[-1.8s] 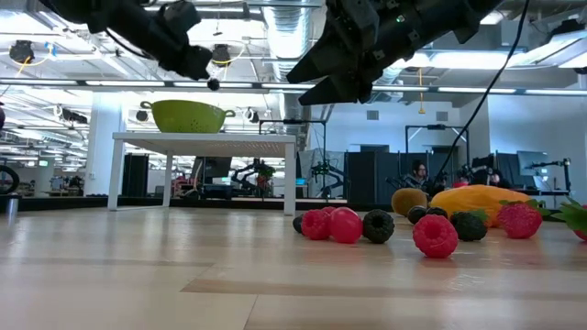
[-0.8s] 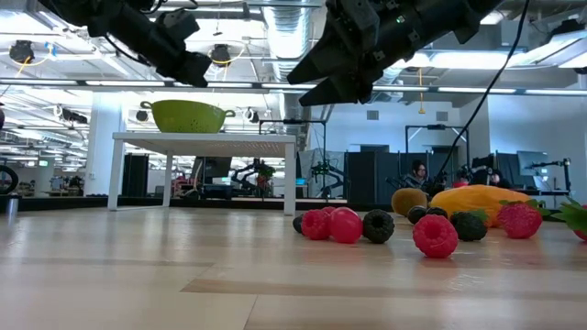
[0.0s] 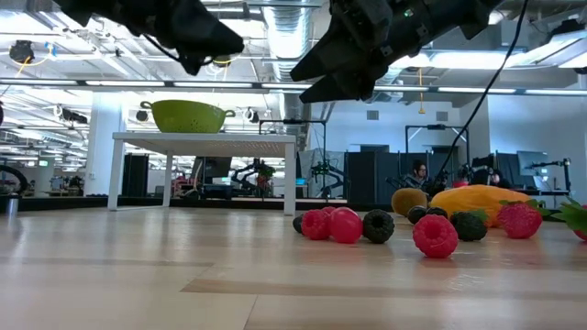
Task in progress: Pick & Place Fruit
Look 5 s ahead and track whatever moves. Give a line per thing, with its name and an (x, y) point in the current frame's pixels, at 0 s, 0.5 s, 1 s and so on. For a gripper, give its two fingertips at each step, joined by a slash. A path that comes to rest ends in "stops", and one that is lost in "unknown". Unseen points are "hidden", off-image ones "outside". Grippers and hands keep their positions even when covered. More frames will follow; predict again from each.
blackberry: (468, 226) (468, 226) (468, 226) (468, 226) (468, 226) (468, 226) (469, 226) (469, 226) (422, 163) (346, 71) (280, 29)
robot's left gripper: (243, 50)/(242, 46) (260, 95)/(259, 93) (263, 90)/(263, 89) (263, 90)/(263, 89) (263, 90)/(263, 90) (263, 90)/(263, 90) (263, 90)/(263, 90) (263, 90)/(263, 90) (264, 89)/(264, 88) (262, 74)/(252, 79) (267, 46)/(254, 73)
robot's right gripper: (291, 80)/(300, 101) (315, 104)/(322, 125) (369, 119)/(374, 145) (404, 167)/(407, 173) (493, 222)/(472, 209) (471, 220)/(451, 206) (484, 255)/(459, 239) (480, 254)/(470, 249) (456, 205)/(448, 205) (348, 67)/(342, 76) (278, 42)/(277, 50)

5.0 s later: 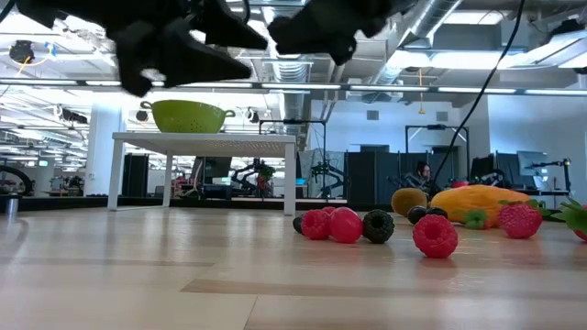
blackberry: (280, 29) (270, 26) (264, 27) (261, 30) hidden hidden hidden hidden hidden hidden hidden
robot's left gripper: (267, 46)/(254, 73) (277, 34)/(273, 67) (278, 18)/(276, 49) (276, 30)/(275, 50) (275, 31)/(276, 49) (261, 6)/(266, 14) (204, 18)/(212, 20) (200, 74)/(207, 77) (203, 91)/(211, 96) (212, 75)/(225, 82) (237, 23)/(245, 17)
robot's right gripper: (278, 42)/(277, 50) (258, 35)/(259, 43) (256, 43)/(258, 50) (256, 43)/(258, 50) (257, 43)/(260, 53) (305, 48)/(307, 70) (302, 94)/(305, 108) (304, 98)/(306, 111) stops

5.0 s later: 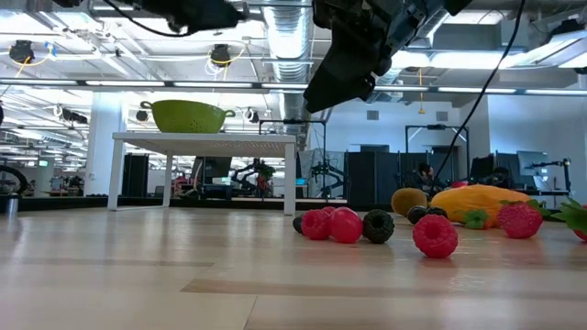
dark grape: (418, 215) (418, 215) (418, 215) (418, 215) (418, 215) (418, 215) (418, 215) (411, 216) (402, 216) (398, 216) (394, 211)
robot's left gripper: (237, 23)/(245, 17) (253, 11)/(247, 1) (233, 9)/outside stops
robot's right gripper: (306, 101)/(308, 111) (375, 145)/(377, 149) (432, 158)/(432, 158) (406, 160)/(408, 158) (417, 186)/(420, 182) (409, 199)/(414, 194) (411, 219)/(416, 214) (411, 219)/(415, 216) (405, 216)/(407, 214) (395, 216)/(399, 214) (394, 235)/(398, 232)

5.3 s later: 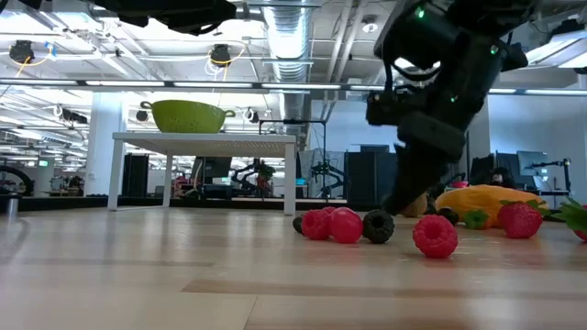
dark grape: (390, 205) (320, 117) (294, 62) (286, 49) (278, 37) (275, 32) (274, 30) (274, 29) (252, 34) hidden hidden
robot's left gripper: (233, 10)/(215, 1) (239, 15)/(225, 18) (254, 36)/(243, 56) (266, 19)/(259, 40) (278, 26)/(271, 55) (283, 21)/(278, 45) (282, 30)/(279, 44) (282, 31)/(280, 44) (270, 38)/(271, 48) (206, 39)/(212, 46) (194, 62)/(201, 69)
robot's right gripper: (388, 215)/(390, 214) (314, 119)/(315, 128) (289, 61)/(290, 78) (273, 28)/(274, 45) (270, 37)/(272, 53) (267, 36)/(269, 50) (266, 33)/(268, 47) (266, 33)/(268, 48) (286, 55)/(290, 79) (298, 91)/(306, 111) (299, 93)/(306, 111)

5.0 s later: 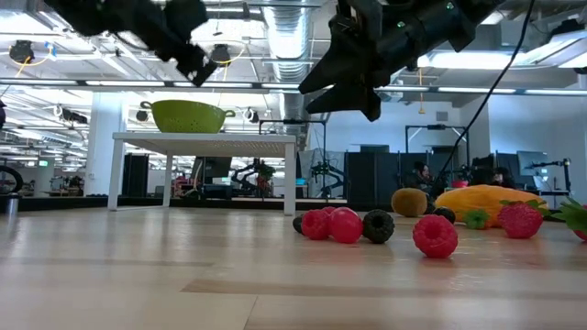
dark grape: (444, 217) (443, 217) (443, 217) (443, 217) (443, 217) (443, 217) (443, 217) (443, 217) (449, 217) (449, 217) (395, 167)
robot's left gripper: (194, 62)/(201, 69) (193, 72)/(201, 81) (201, 66)/(212, 78) (246, 20)/(242, 13) outside stops
robot's right gripper: (299, 93)/(306, 111) (299, 92)/(305, 110) (300, 92)/(306, 109) (379, 131)/(374, 142) (470, 193)/(466, 194) (446, 194)/(442, 194) (436, 195)/(430, 194) (438, 212)/(432, 210) (444, 223)/(438, 221) (443, 222)/(438, 221) (391, 162)/(386, 173)

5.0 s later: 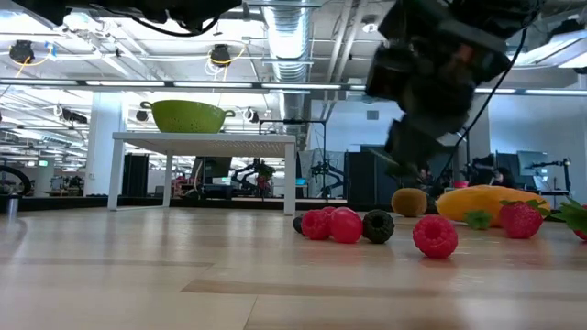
dark grape: (395, 167) (363, 129) (330, 90) (304, 59) (293, 37) (287, 22) (287, 22) (285, 21) (250, 26) hidden hidden
robot's left gripper: outside (262, 53)/(255, 65) (274, 24)/(271, 36) (282, 25)/(276, 30) (283, 4)/(278, 6) outside outside outside (239, 12)/(240, 12) (199, 52)/(199, 52) (199, 63)/(199, 63)
robot's right gripper: (391, 162)/(386, 173) (326, 82)/(323, 99) (305, 61)/(303, 78) (297, 48)/(295, 63) (285, 21)/(282, 36) (282, 11)/(279, 26) (282, 11)/(279, 26) (285, 2)/(279, 39) (289, 42)/(289, 77) stops

